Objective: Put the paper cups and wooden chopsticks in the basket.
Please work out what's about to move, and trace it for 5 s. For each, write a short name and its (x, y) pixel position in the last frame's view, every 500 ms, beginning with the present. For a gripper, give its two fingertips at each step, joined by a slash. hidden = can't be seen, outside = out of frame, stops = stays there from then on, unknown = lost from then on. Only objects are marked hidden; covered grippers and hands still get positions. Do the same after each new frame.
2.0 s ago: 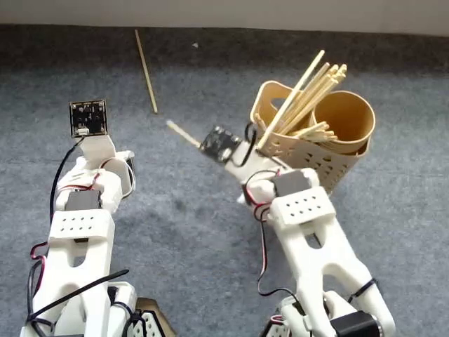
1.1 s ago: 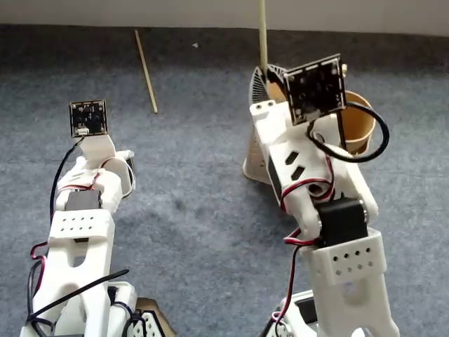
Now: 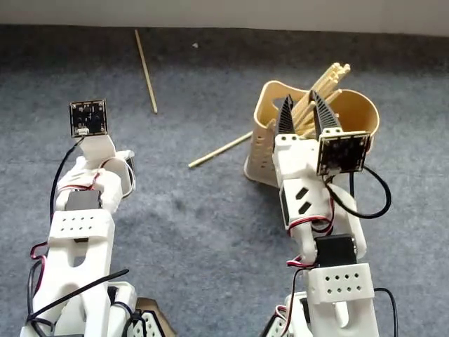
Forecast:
wooden chopstick: (146, 72) (146, 72) (146, 72) hidden hidden hidden hidden (350, 16) (344, 16) (278, 11) (229, 24)
left gripper: (107, 177)/(119, 176) (95, 129)/(117, 127) (106, 83)/(131, 81) (137, 98)/(156, 97) (144, 106)/(157, 105) (144, 107)/(151, 106) (179, 48)/(186, 49) (281, 40)/(287, 44) (323, 44)/(329, 48) (259, 39)/(267, 42) (205, 59)/(214, 63)
right gripper: (289, 95)/(312, 91) (334, 118)/(356, 119) (369, 150)/(386, 154) (364, 193)/(375, 197) (357, 208)/(366, 211) (355, 211)/(364, 213) (349, 212)/(359, 214) stops

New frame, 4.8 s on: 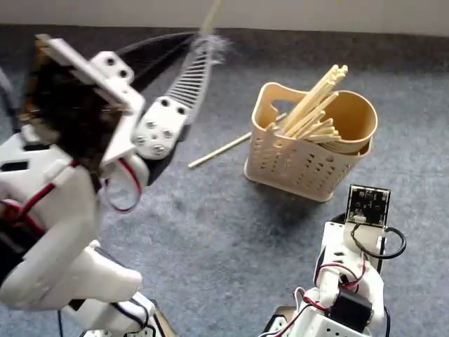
wooden chopstick: (238, 140) (238, 140) (238, 140) hidden hidden hidden (238, 140) (238, 140) (235, 134) (223, 102) (211, 70)
wooden chopstick: (216, 6) (248, 51) (293, 39) (333, 48) (337, 77) (315, 102) stops
left gripper: (199, 33)/(209, 36) (214, 98)/(222, 103) (265, 74)/(272, 78) (289, 93)/(296, 97) (300, 102)/(313, 110) (287, 84)/(307, 95) (223, 39)/(245, 41) (158, 84)/(180, 88) (206, 142)/(218, 147) (199, 123)/(209, 127) (192, 105)/(199, 107)

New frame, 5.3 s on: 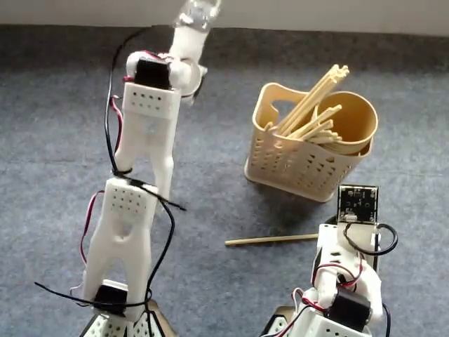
beige perforated basket: (307, 143) (307, 143) (307, 143) (307, 143) (307, 143) (307, 143) (310, 144) (313, 146) (315, 151) (318, 160) (318, 163)
stack of brown paper cups: (342, 129) (342, 129) (342, 129) (342, 129) (342, 129) (342, 129) (347, 126) (351, 124) (353, 120) (355, 130) (356, 134)
wooden chopstick: (311, 103) (311, 103) (311, 103) (311, 103) (311, 103) (311, 103) (313, 102) (316, 102) (314, 104) (312, 117) (313, 123)
wooden chopstick: (204, 51) (333, 13) (311, 29) (324, 40) (348, 47) (314, 103) (316, 103) (319, 103) (317, 105) (316, 118) (317, 124)
wooden chopstick: (312, 104) (312, 104) (312, 104) (312, 104) (312, 104) (312, 104) (315, 103) (318, 103) (316, 105) (315, 118) (315, 124)
left gripper: (187, 93)/(194, 95) (280, 54)/(289, 59) (277, 77)/(287, 82) (289, 78)/(298, 83) (312, 71)/(319, 76) (313, 68)/(321, 72) (238, 106)/(247, 109) (164, 144)/(173, 146) (120, 167)/(130, 169) (126, 171)/(136, 173) (152, 178)/(161, 181)
right gripper: (337, 216)/(347, 217) (337, 216)/(347, 217) (337, 216)/(347, 217) (337, 216)/(346, 218) (336, 217)/(345, 218) (335, 217)/(345, 218) (331, 220)/(345, 225) (327, 224)/(346, 232) (322, 217)/(343, 229) (324, 209)/(342, 221) (339, 206)/(354, 212)

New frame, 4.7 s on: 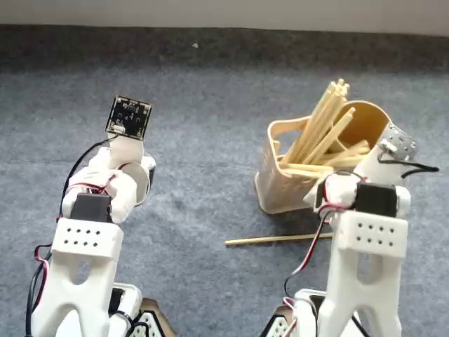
wooden chopstick: (289, 239) (289, 239) (289, 239) (289, 239) (289, 239) (278, 232) (259, 221) (204, 207) (190, 102) (239, 42) (311, 43)
left gripper: (130, 173)/(140, 175) (166, 181)/(175, 185) (195, 216)/(201, 226) (226, 224)/(227, 249) (242, 220)/(238, 253) (232, 220)/(229, 244) (213, 219)/(213, 230) (159, 208)/(160, 213) (150, 141)/(154, 145) (218, 87)/(226, 90) (289, 95)/(297, 98)
right gripper: (327, 209)/(344, 221) (347, 204)/(361, 206) (381, 223)/(392, 228) (402, 236)/(410, 241) (406, 241)/(414, 247) stops

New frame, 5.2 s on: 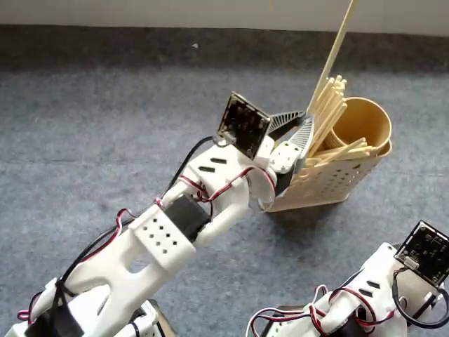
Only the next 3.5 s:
wooden chopstick: (334, 53) (342, 67) (312, 103) (306, 103) stops
left gripper: (304, 112)/(311, 117) (307, 122)/(315, 126) (268, 96)/(279, 100) (191, 112)/(200, 113) (126, 156)/(131, 156) (137, 190)/(143, 192) (133, 241)/(138, 243) (133, 241)/(138, 243)
right gripper: (405, 243)/(413, 249) (405, 243)/(413, 249) (404, 240)/(412, 246) (364, 226)/(372, 229) (311, 210)/(318, 210) (311, 221)/(318, 221) (319, 238)/(326, 240) (319, 239)/(326, 241)

